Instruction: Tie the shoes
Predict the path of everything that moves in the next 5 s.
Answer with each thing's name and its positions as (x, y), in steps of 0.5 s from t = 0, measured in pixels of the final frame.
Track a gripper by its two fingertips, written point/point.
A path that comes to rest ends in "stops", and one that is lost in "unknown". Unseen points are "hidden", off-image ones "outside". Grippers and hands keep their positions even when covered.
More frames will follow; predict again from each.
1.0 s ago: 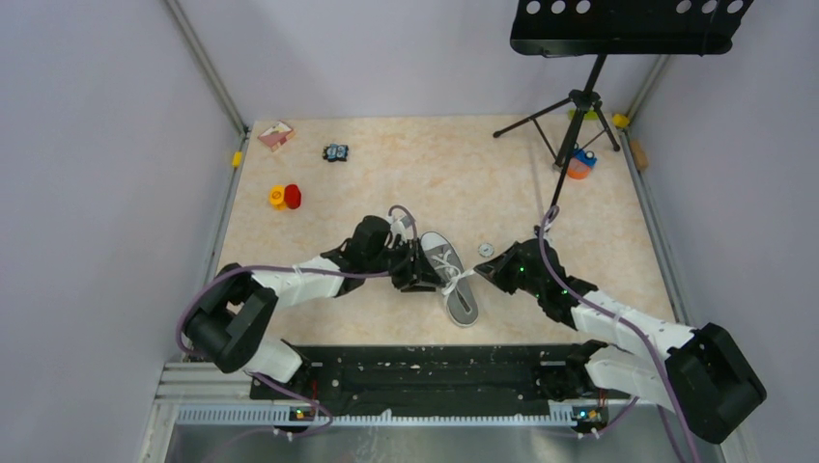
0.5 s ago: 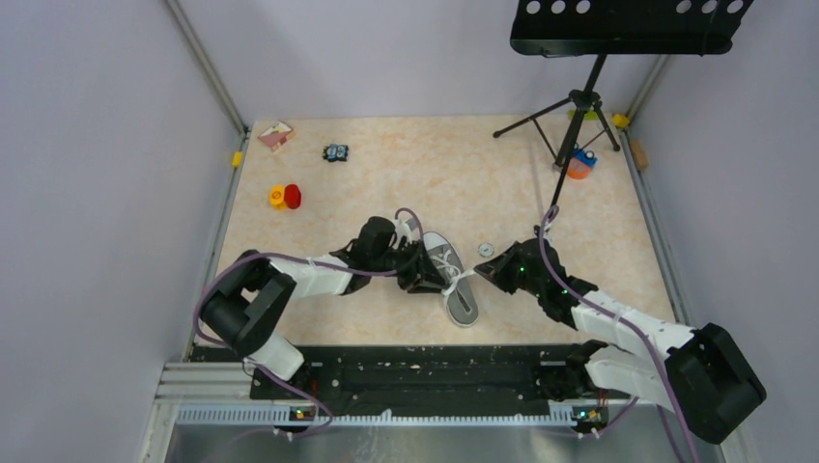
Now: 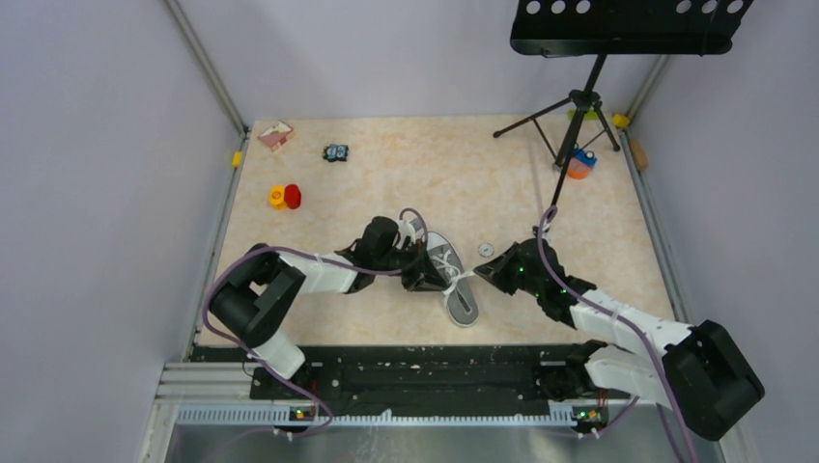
robot's left gripper: (451, 287)/(451, 287) (443, 288)/(443, 288) (437, 293)/(437, 293) (437, 299)/(437, 299) (440, 287)/(440, 287) (424, 265)/(424, 265) (413, 291)/(413, 291) (413, 301)/(413, 301) (423, 279)/(423, 279) stops
robot's right gripper: (477, 269)/(477, 269) (477, 269)/(477, 269) (475, 273)/(475, 273) (476, 277)/(476, 277) (479, 265)/(479, 265) (462, 277)/(462, 277) (460, 275)/(460, 275) (465, 284)/(465, 284) (449, 277)/(454, 283) (438, 286)/(444, 292) (433, 279)/(435, 282)

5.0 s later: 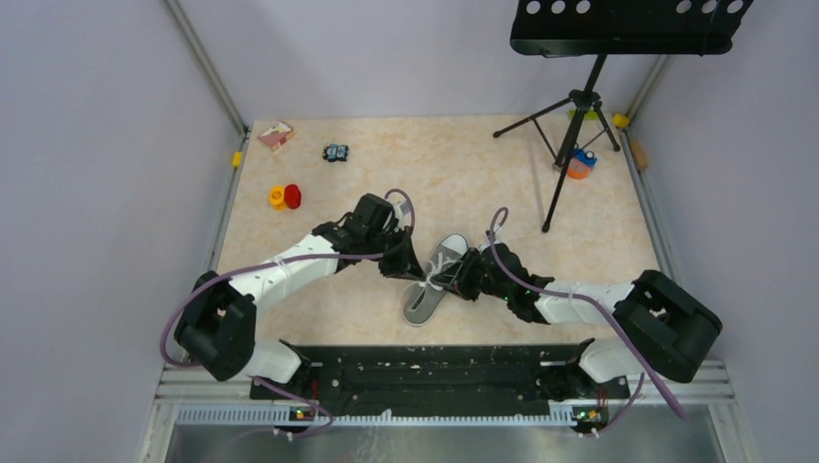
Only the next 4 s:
robot's left gripper: (425, 277)/(425, 277) (418, 285)/(418, 285) (415, 292)/(415, 292) (435, 266)/(435, 266) (429, 279)/(429, 279) (430, 283)/(430, 283) (434, 291)/(434, 291) (434, 295)/(434, 295) (414, 269)/(443, 270)
robot's right gripper: (433, 280)/(435, 281) (446, 283)/(446, 283) (448, 284)/(448, 284) (462, 275)/(462, 275) (465, 275)/(465, 275) (468, 277)/(474, 282) (466, 280)/(473, 284) (476, 279)/(476, 279) (475, 233)/(504, 245)

